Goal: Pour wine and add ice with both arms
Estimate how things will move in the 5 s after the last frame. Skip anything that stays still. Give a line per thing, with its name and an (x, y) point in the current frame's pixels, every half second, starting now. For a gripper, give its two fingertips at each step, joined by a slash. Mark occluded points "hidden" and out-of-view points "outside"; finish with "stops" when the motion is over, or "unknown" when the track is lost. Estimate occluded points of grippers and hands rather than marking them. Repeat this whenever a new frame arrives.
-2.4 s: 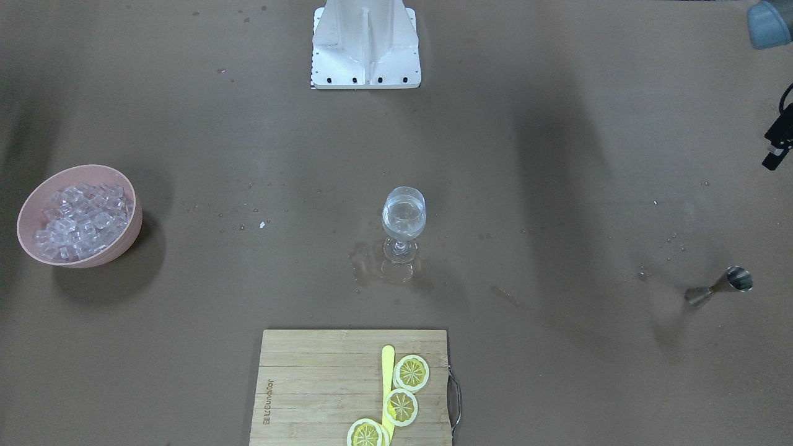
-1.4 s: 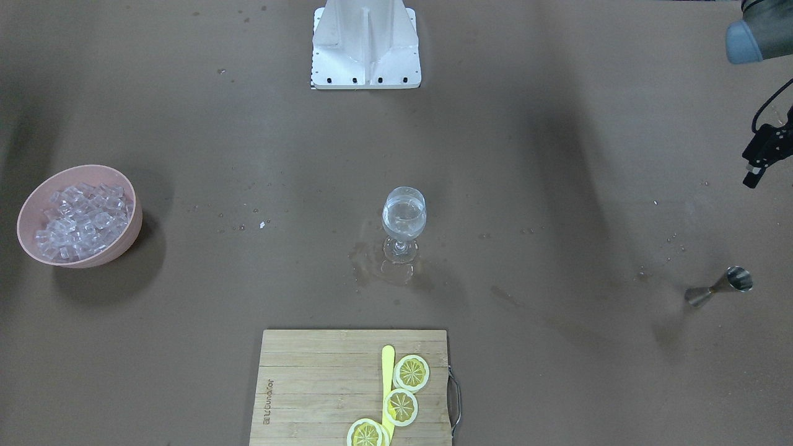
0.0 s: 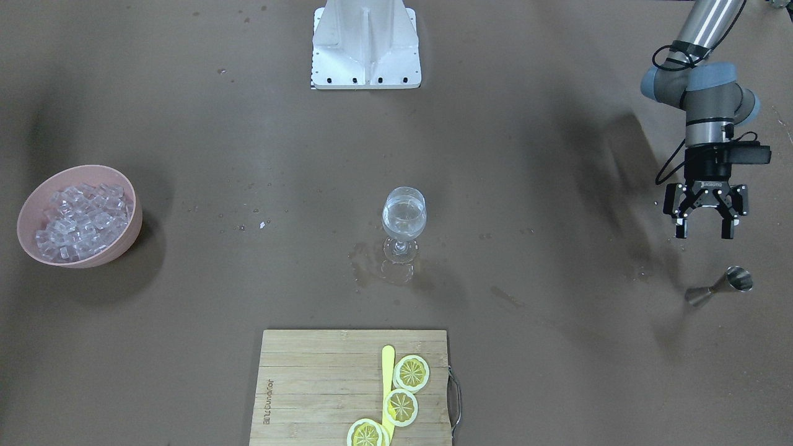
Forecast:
steel jigger: (720, 286) (720, 286) (720, 286) (720, 286) (720, 286) (720, 286) (720, 286) (720, 286) (725, 288) (730, 290) (738, 296)
robot's left gripper: (724, 240)/(681, 239) (709, 245)/(666, 245) (704, 245)/(660, 243) (725, 249)/(680, 249) (735, 265)/(689, 266) (741, 279)/(695, 281) (742, 293)/(698, 295) (739, 298)/(707, 300) (730, 306)/(711, 307) (729, 308)/(715, 309) (730, 313)/(720, 314)
robot's right gripper: outside outside outside outside (27, 232)/outside (48, 244)/(5, 227) (62, 256)/(23, 238) (66, 246)/(28, 228) (81, 237)/(43, 222) (95, 240)/(55, 227) (96, 241)/(57, 229)

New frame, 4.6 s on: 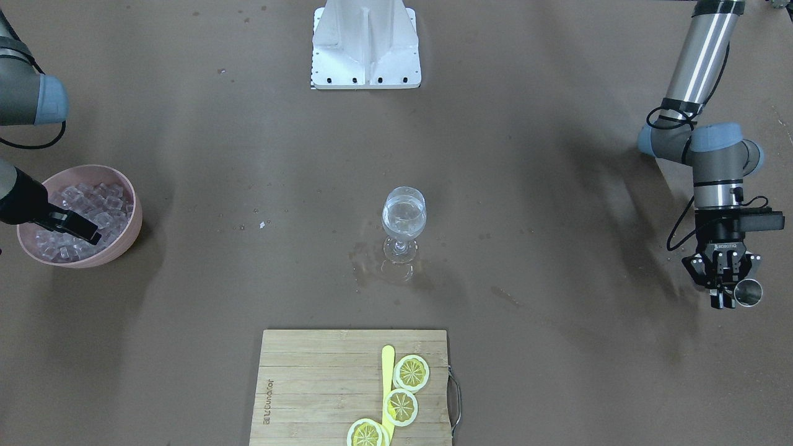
steel jigger: (731, 290) (739, 297) (748, 307) (758, 318) (661, 280) (560, 240) (474, 205) (455, 195) (448, 182) stops
clear ice cube: (88, 237) (88, 237) (85, 236) (82, 235) (70, 228) (58, 220) (49, 212) (53, 207) (59, 204) (71, 191) (82, 178)
robot's left gripper: (728, 308)/(715, 309) (732, 315)/(722, 316) (760, 335)/(748, 335) (758, 347)/(743, 346) (723, 323)/(705, 324) (580, 280)/(564, 282) (490, 238)/(477, 241) (475, 226)/(463, 229) (467, 211)/(456, 215) (464, 205)/(454, 210) (467, 210)/(458, 215)
robot's right gripper: (96, 240)/(55, 227) (96, 241)/(57, 229) (90, 239)/(70, 234) (89, 238)/(75, 234) (82, 233)/(69, 229) (75, 220)/(61, 215) (62, 212)/(47, 207) (70, 207)/(54, 202) (77, 207)/(61, 202) (88, 196)/(71, 191) (100, 181)/(83, 176)

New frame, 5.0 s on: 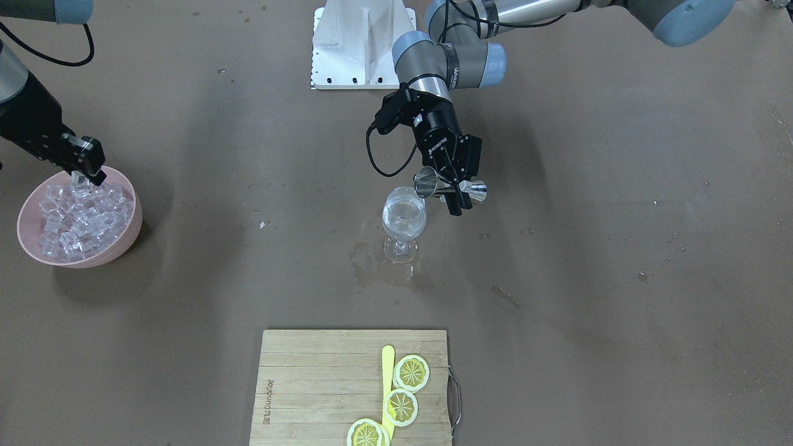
steel jigger: (449, 186) (451, 185) (451, 182) (450, 179) (455, 186) (467, 206) (535, 234) (623, 264) (701, 279) (743, 252) (751, 245)
clear ice cube: (82, 178) (84, 168) (90, 165) (97, 162) (113, 159) (142, 156) (183, 149) (228, 142) (270, 137) (302, 138) (330, 146)
robot's left gripper: (467, 210)/(458, 215) (468, 206)/(460, 212) (467, 201)/(460, 208) (468, 199)/(461, 206) (467, 195)/(459, 202) (476, 220)/(466, 225) (549, 282)/(536, 284) (638, 300)/(624, 301) (700, 304)/(687, 303) (739, 273)/(727, 273) (750, 263)/(740, 262)
robot's right gripper: (100, 181)/(83, 176) (105, 170)/(87, 165) (105, 167)/(87, 162) (114, 164)/(97, 159) (130, 161)/(112, 157) (159, 159)/(143, 154) (195, 152)/(179, 147) (243, 141)/(227, 135) (288, 142)/(271, 137) (314, 141)/(295, 138) (321, 142)/(302, 144)

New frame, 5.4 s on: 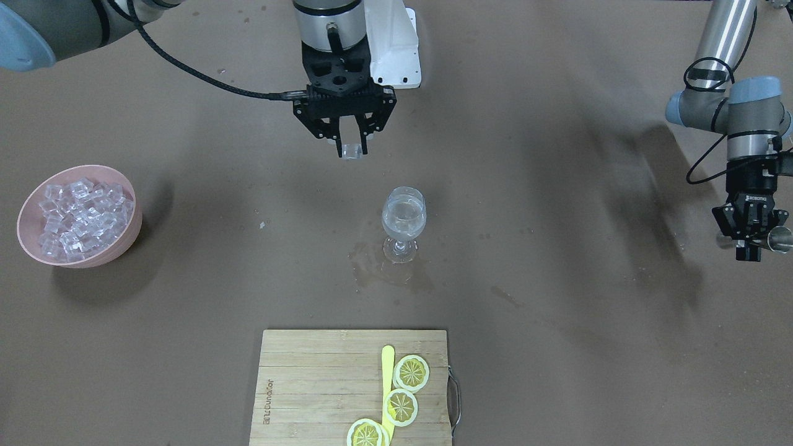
steel jigger: (757, 240) (764, 241) (771, 242) (772, 247) (767, 254) (764, 263) (763, 271) (761, 280) (759, 284) (756, 284) (751, 279)
clear ice cube: (352, 151) (373, 170) (394, 189) (404, 203) (404, 214) stops
robot's left gripper: (752, 262)/(743, 261) (766, 264)/(757, 264) (779, 265)/(771, 265) (789, 266)/(781, 266) (777, 275)/(768, 275) (750, 286)/(742, 286) (749, 294)/(741, 294) (748, 297)/(740, 297) (748, 297)/(739, 297) (746, 298)/(737, 298) (754, 297)/(745, 298)
robot's right gripper: (361, 152)/(342, 155) (401, 178)/(382, 182) (413, 197)/(394, 201) (412, 204)/(394, 208) (420, 199)/(390, 205) (390, 199)/(340, 209) (243, 217)/(177, 224) (80, 231)/(7, 233) (3, 233)/outside outside outside

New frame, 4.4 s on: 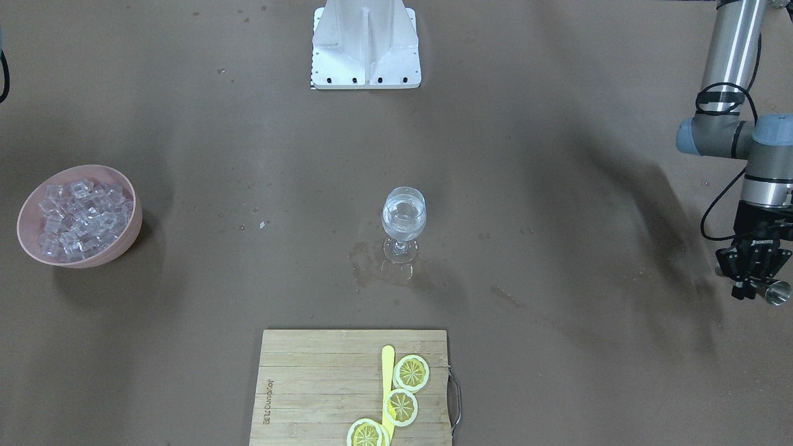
steel jigger: (757, 285) (751, 280) (746, 274) (740, 269) (740, 265) (741, 261) (744, 260) (740, 271) (734, 282) (731, 289) (731, 289)
robot's left gripper: (746, 298)/(737, 298) (754, 297)/(745, 298) (736, 293)/(727, 293) (730, 288)/(721, 288) (729, 284)/(720, 285) (731, 281)/(722, 281) (735, 279)/(726, 279) (740, 276)/(727, 277) (741, 275)/(725, 276) (730, 267)/(713, 266) (738, 258)/(715, 255)

